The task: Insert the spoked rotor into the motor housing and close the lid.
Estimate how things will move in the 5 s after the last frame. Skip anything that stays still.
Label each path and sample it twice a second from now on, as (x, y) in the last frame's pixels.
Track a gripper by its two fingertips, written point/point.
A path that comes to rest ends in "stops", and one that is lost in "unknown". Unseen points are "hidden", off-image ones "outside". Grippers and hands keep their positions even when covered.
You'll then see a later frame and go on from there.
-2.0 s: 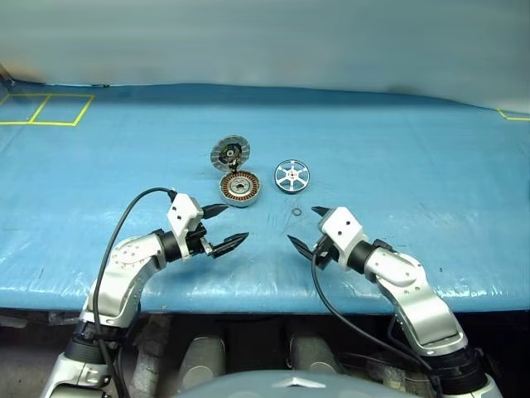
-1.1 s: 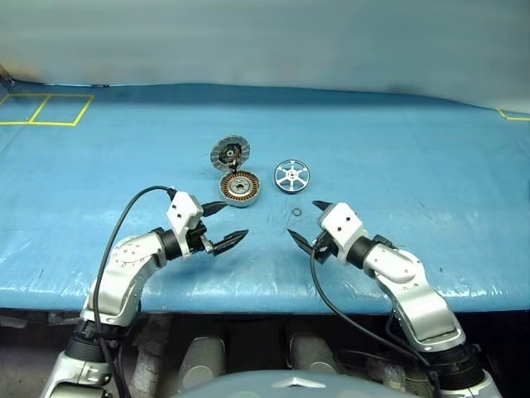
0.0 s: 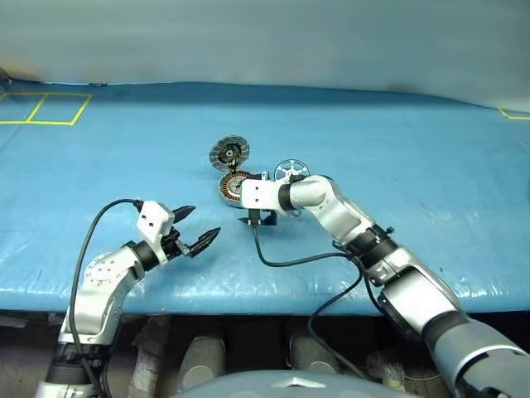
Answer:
motor housing with copper coils: (240, 188) (238, 188) (234, 189) (232, 189) (234, 189) (244, 198) (270, 221) (267, 224) (267, 230) stops
round gray motor lid: (230, 153) (228, 153) (224, 154) (222, 154) (224, 155) (234, 162) (266, 183) (266, 185) stops
left gripper: (196, 206)/(221, 228) (200, 213)/(225, 234) (204, 213)/(230, 235) (206, 212)/(231, 235) (205, 216)/(230, 237) (209, 216)/(234, 239) (219, 217)/(242, 240) (224, 215)/(245, 239) (225, 215)/(246, 241) (233, 218)/(251, 246) (246, 217)/(261, 250)
right gripper: (243, 177)/(238, 219) (236, 174)/(233, 211) (238, 175)/(236, 213) (232, 173)/(233, 216) (236, 177)/(234, 207) (248, 186)/(244, 216) (273, 212)/(269, 247) (270, 211)/(264, 255) (283, 216)/(267, 261) (338, 212)/(312, 233) (311, 206)/(290, 226)

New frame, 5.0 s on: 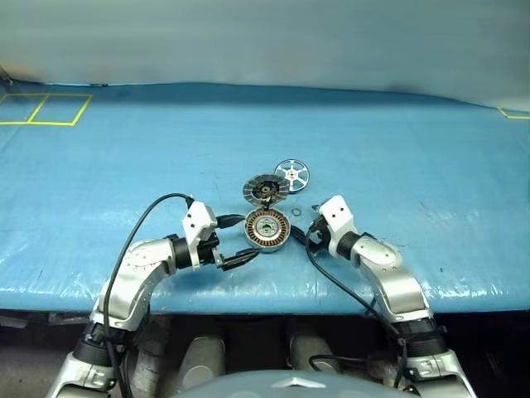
small metal washer: (296, 211) (295, 211) (297, 212) (290, 216) (268, 222) stops
left gripper: (246, 217)/(261, 250) (249, 217)/(265, 250) (247, 217)/(263, 250) (246, 220)/(262, 251) (243, 224)/(261, 254) (239, 227)/(258, 255) (238, 227)/(257, 255) stops
right gripper: (311, 206)/(290, 226) (302, 204)/(287, 218) (300, 208)/(291, 216) (292, 212)/(286, 219) (272, 218)/(264, 226) (270, 220)/(263, 228) (265, 221)/(258, 230) (267, 218)/(261, 227) stops

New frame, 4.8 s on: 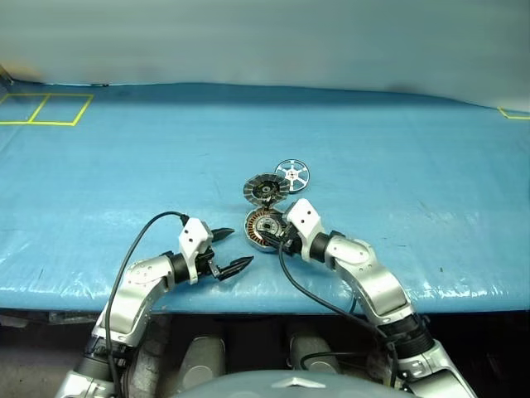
right gripper: (270, 215)/(258, 231) (265, 219)/(261, 227) (264, 219)/(263, 224) (264, 219)/(263, 222) (265, 221)/(264, 225) (267, 223)/(265, 226) (264, 226)/(263, 229) (253, 211)/(250, 215) (258, 215)/(256, 219) (264, 219)/(262, 222) (281, 211)/(279, 214)

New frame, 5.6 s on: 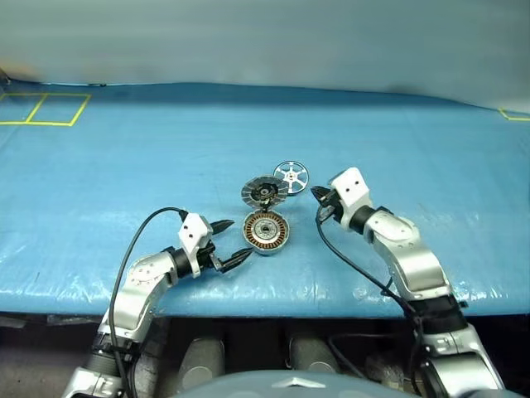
spoked rotor: (291, 178) (291, 177) (291, 176) (291, 174) (296, 175) (323, 194) (320, 210) (298, 218) (280, 225) (278, 225) (275, 225)
left gripper: (234, 221)/(253, 248) (236, 220)/(256, 247) (236, 222)/(257, 249) (237, 223)/(257, 250) (236, 225)/(257, 252) (241, 224)/(261, 254) (243, 224)/(261, 254) (241, 223)/(260, 252) (240, 222)/(258, 250) (243, 221)/(263, 249) (245, 220)/(266, 249)
right gripper: (313, 187)/(311, 190) (298, 174)/(291, 184) (295, 173)/(289, 182) (292, 172)/(286, 180) (296, 174)/(290, 182) (326, 193)/(319, 200) (324, 208)/(318, 217) (305, 214)/(298, 226) (287, 218)/(280, 232) (285, 217)/(279, 232) (282, 216)/(277, 232)

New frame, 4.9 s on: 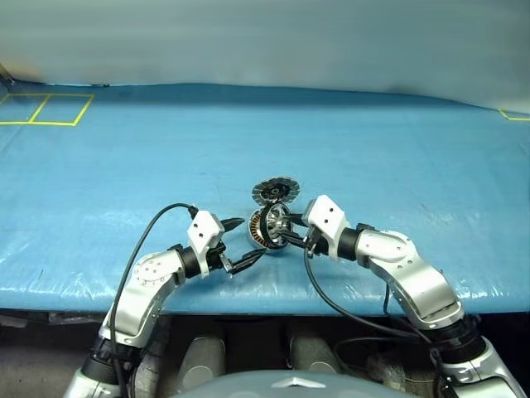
round gray motor lid: (276, 191) (269, 190) (267, 190) (266, 190) (268, 191) (269, 192) (269, 200) (272, 218) (273, 226) stops
left gripper: (245, 220)/(266, 249) (238, 224)/(258, 252) (231, 227)/(250, 253) (231, 220)/(250, 246) (221, 199)/(239, 212) (243, 170)/(253, 177) (272, 175)/(277, 181) (289, 212)/(289, 221) (279, 224)/(279, 234) (248, 220)/(250, 229) (238, 232)/(242, 241)
right gripper: (283, 216)/(277, 232) (284, 213)/(274, 233) (276, 216)/(270, 227) (266, 221)/(265, 225) (277, 243)/(275, 247) (296, 255)/(294, 258) (312, 261)/(309, 263) (319, 253)/(316, 256) (314, 237)/(309, 243) (306, 221)/(291, 233) (290, 212)/(271, 236)

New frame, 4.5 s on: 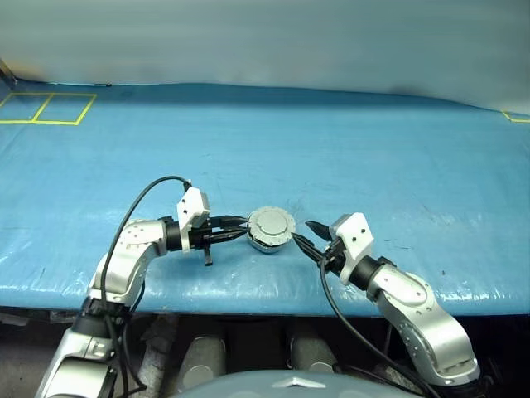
left gripper: (248, 220)/(250, 229) (238, 232)/(242, 241) (234, 236)/(238, 243) (230, 236)/(234, 242) (240, 227)/(242, 232) (252, 226)/(254, 228) (257, 226)/(258, 228) (254, 224)/(255, 226) (251, 222)/(252, 225) (248, 221)/(249, 223) (250, 225)/(251, 228)
right gripper: (306, 221)/(291, 233) (290, 212)/(271, 236) (275, 212)/(258, 236) (271, 211)/(255, 233) (272, 211)/(256, 233) (276, 212)/(259, 234) (280, 214)/(260, 238) (303, 209)/(278, 224) (303, 217)/(284, 220) (280, 235)/(274, 231) (278, 235)/(273, 232)

